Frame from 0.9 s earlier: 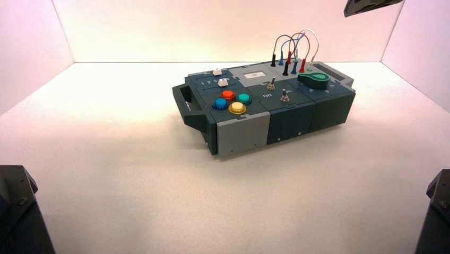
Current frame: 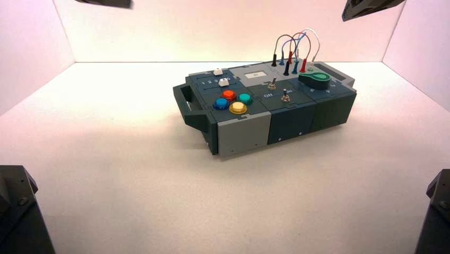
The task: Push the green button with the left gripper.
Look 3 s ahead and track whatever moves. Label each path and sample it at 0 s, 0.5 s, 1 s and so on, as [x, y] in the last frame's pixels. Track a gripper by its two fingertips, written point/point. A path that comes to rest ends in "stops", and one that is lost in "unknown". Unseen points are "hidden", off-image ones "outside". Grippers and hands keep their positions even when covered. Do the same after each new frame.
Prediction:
robot's left gripper: [125, 3]/[125, 3] [197, 33]/[197, 33] [245, 68]/[245, 68] [258, 86]/[258, 86] [251, 89]/[251, 89] [248, 96]/[248, 96] [252, 78]/[252, 78]

